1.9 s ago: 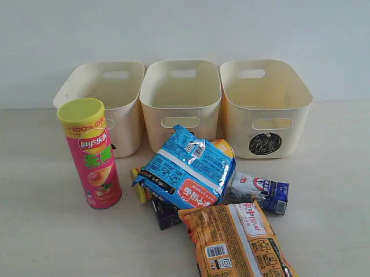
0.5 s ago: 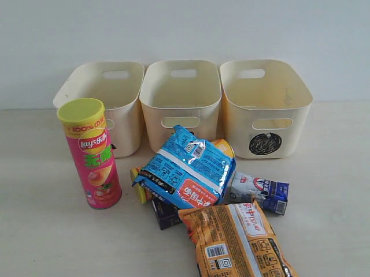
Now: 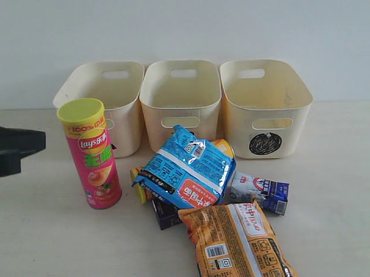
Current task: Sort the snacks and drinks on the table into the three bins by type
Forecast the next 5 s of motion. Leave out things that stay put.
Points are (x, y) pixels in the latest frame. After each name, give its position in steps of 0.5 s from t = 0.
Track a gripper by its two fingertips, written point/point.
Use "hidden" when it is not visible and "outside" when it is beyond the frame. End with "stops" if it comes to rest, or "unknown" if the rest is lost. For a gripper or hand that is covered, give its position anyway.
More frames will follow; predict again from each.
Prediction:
pink Lay's chip can: (91, 154) (91, 154) (91, 154) (92, 153) (96, 150) (94, 146) (87, 125) (53, 32) (74, 39) (89, 78) (82, 103)
robot's left gripper: (42, 138)/(45, 138) (19, 146)/(21, 144) (1, 94)/(3, 93) (47, 164)/(87, 168) (77, 159)/(117, 170) (72, 138)/(113, 146) (88, 139)/(116, 148) (31, 0)/(71, 4) (61, 25)/(92, 25) (74, 60)/(108, 60) (63, 39)/(93, 39)

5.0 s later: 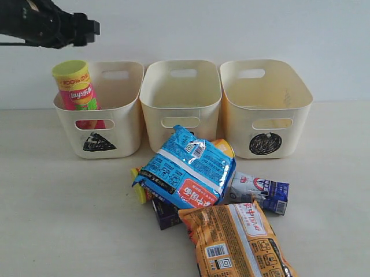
orange snack bag: (238, 247) (238, 247) (238, 247) (238, 247) (238, 247) (238, 247) (238, 247) (238, 247) (238, 247) (232, 252) (253, 181)
robot's left gripper: (63, 39)/(93, 39) (0, 8)/(3, 7) outside outside outside stops
robot's right gripper: outside outside outside outside outside (330, 161)/(330, 161) (237, 229)/(285, 222) (242, 219)/(280, 227) (231, 233)/(273, 243) (229, 236)/(252, 238) (233, 200)/(245, 202)

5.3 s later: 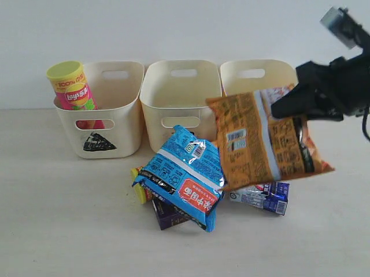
orange snack bag: (265, 138) (283, 62) (289, 61) (280, 84) (267, 109) stops
robot's left gripper: outside outside outside outside outside outside outside outside (105, 140)/(118, 138) (139, 147)/(162, 141) (156, 152)/(176, 148)
robot's right gripper: (270, 114)/(280, 119) (300, 28)/(309, 36) (312, 42)/(319, 51) (298, 54)/(308, 65) (287, 30)/(315, 52) (290, 34)/(291, 34) (239, 139)/(240, 139) (230, 151)/(235, 151) (257, 202)/(283, 193) (267, 205)/(295, 196) (279, 207)/(309, 198)

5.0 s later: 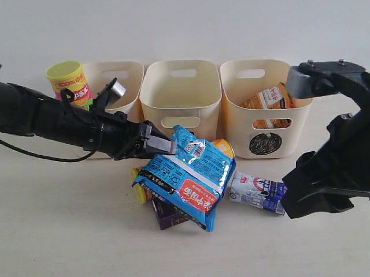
blue snack bag: (187, 174) (202, 182) (225, 122) (248, 63) (251, 45) (244, 72) (241, 103) stops
robot's left gripper: (156, 152)/(176, 148) (182, 158)/(189, 158) (191, 70)/(198, 66) (225, 20)/(237, 18) (227, 25)/(238, 24) (216, 30)/(248, 26) (243, 2)/(245, 2) (195, 1)/(198, 1) (78, 20)/(81, 19) (11, 85)/(13, 85) outside
robot's right gripper: (279, 207)/(309, 198) (298, 209)/(330, 198) outside (361, 276)/(361, 276) (361, 275)/(361, 275) (360, 275)/(360, 275) (360, 275)/(360, 275) (359, 274)/(359, 274) (346, 261)/(346, 261) (304, 236)/(304, 236) (258, 196)/(288, 175)

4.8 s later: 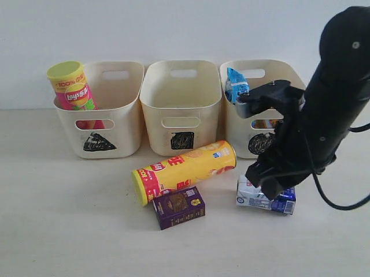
blue and white milk carton: (266, 195) (265, 193) (263, 191) (260, 175) (245, 106) (193, 40) (187, 66) (180, 127) stops
robot's right gripper: (266, 194)/(290, 180) (259, 210)/(281, 185) (259, 212)/(277, 185) (262, 201)/(276, 184) (232, 126)/(254, 116) (179, 57)/(201, 55) (176, 80)/(196, 78) (168, 73)/(200, 70) (189, 71)/(189, 71) (223, 94)/(223, 94) (187, 171)/(187, 171)

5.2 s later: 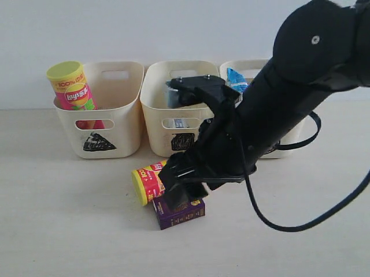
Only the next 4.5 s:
purple drink carton: (179, 208) (179, 208) (179, 208) (180, 209) (182, 186) (186, 127) (192, 72) (190, 85) (195, 99) (196, 122)
robot's right gripper: (167, 200)/(204, 185) (164, 209)/(219, 193) (155, 213)/(206, 197) (154, 216)/(203, 200) (166, 214)/(206, 199) (167, 110)/(210, 97) (171, 75)/(210, 69) (177, 90)/(213, 82) (177, 88)/(213, 80) (205, 73)/(207, 73)

